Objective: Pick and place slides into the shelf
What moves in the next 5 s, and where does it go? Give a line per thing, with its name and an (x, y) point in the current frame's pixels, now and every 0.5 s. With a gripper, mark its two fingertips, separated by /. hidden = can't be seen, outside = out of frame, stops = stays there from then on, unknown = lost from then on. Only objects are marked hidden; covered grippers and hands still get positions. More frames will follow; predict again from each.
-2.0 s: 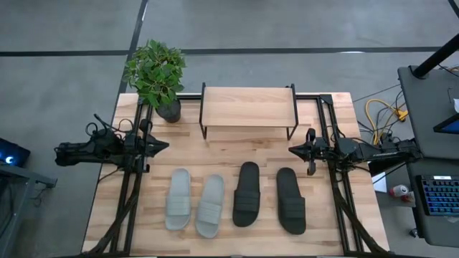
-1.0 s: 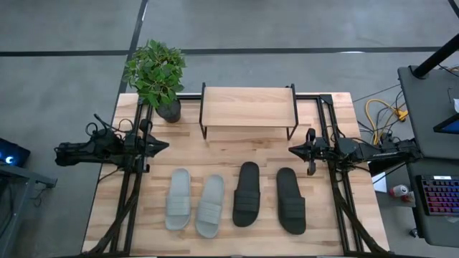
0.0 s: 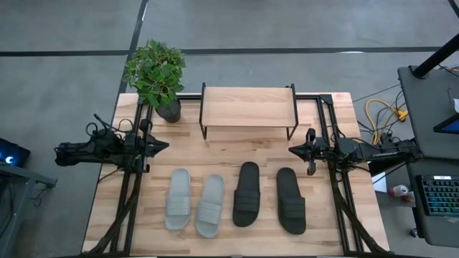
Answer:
robot's left gripper: (173, 147)/(173, 147) (173, 147)/(173, 147) (172, 147)/(172, 147) (171, 145)/(171, 145) (177, 154)/(177, 154) (173, 148)/(173, 148) (166, 131)/(166, 131) (173, 119)/(173, 119) (188, 125)/(188, 125) (196, 127)/(196, 127) (203, 130)/(203, 130)
robot's right gripper: (288, 149)/(288, 149) (288, 149)/(288, 149) (288, 149)/(288, 149) (288, 149)/(288, 149) (289, 148)/(289, 148) (293, 143)/(293, 143) (309, 127)/(309, 127) (301, 120)/(301, 120) (287, 125)/(287, 125) (275, 127)/(275, 127) (265, 150)/(265, 149)

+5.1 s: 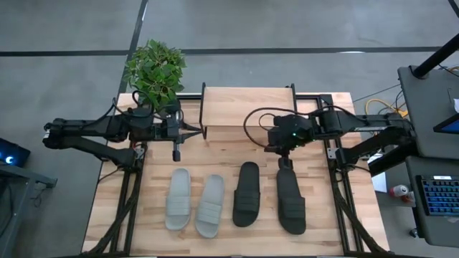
robot's right gripper: (264, 151)/(264, 151) (260, 166)/(260, 166) (256, 171)/(256, 167) (255, 178)/(254, 171) (255, 182)/(255, 174) (256, 189)/(255, 180) (254, 194)/(253, 185) (252, 204)/(250, 195) (250, 206)/(248, 198) (250, 205)/(248, 198) (248, 202)/(248, 200)

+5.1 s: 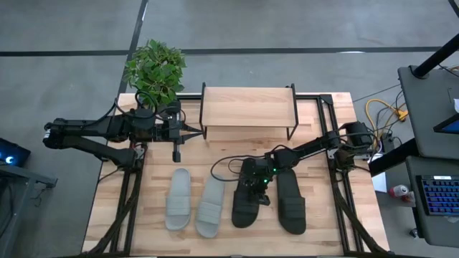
black slide sandal: (246, 195) (246, 195) (244, 189) (245, 179) (246, 161) (250, 147) (250, 136) (250, 124) (248, 117) (247, 112) (247, 112)
robot's left gripper: (204, 132)/(204, 132) (204, 132)/(204, 132) (205, 135)/(205, 135) (205, 144)/(205, 144) (207, 147)/(207, 147) (211, 151)/(211, 151) (212, 150)/(212, 150) (215, 149)/(215, 149) (220, 150)/(220, 150) (221, 148)/(221, 148) (223, 142)/(223, 145)
robot's right gripper: (248, 201)/(248, 201) (248, 200)/(248, 200) (247, 195)/(247, 195) (246, 189)/(246, 189) (247, 170)/(247, 169) (251, 159)/(251, 159) (247, 148)/(247, 147) (249, 136)/(249, 135) (250, 123)/(250, 122) stops

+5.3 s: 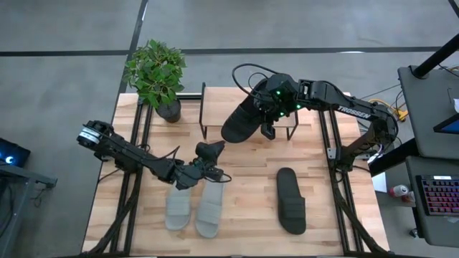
black slide sandal: (247, 112) (246, 113) (245, 114) (245, 114) (245, 115) (244, 114) (245, 115) (251, 115) (257, 113) (261, 106) (265, 105)
robot's left gripper: (225, 142)/(224, 145) (228, 136)/(227, 139) (229, 134)/(229, 137) (230, 135)/(229, 137) (230, 136)/(230, 137) (230, 136)/(230, 137) (229, 137)/(229, 138) (235, 138)/(235, 138) (245, 138)/(245, 138) (251, 130)/(251, 131) (254, 129)/(255, 130)
robot's right gripper: (249, 122)/(249, 122) (248, 123)/(248, 123) (247, 124)/(247, 124) (247, 123)/(247, 123) (246, 123)/(246, 123) (246, 121)/(247, 118) (253, 102)/(256, 92) (257, 107)/(261, 97) (260, 101)/(263, 91) (263, 100)/(266, 90) (264, 97)/(267, 86)

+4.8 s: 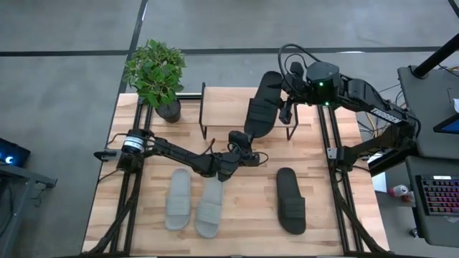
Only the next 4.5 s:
black slide sandal: (264, 105) (267, 106) (270, 105) (267, 104) (261, 104) (251, 102) (247, 102) (242, 102) stops
robot's left gripper: (254, 129)/(254, 130) (257, 130)/(257, 130) (260, 128)/(260, 129) (257, 125)/(258, 126) (250, 124)/(251, 125) (245, 125)/(245, 126) (241, 125)/(241, 126) (238, 126)/(238, 127) stops

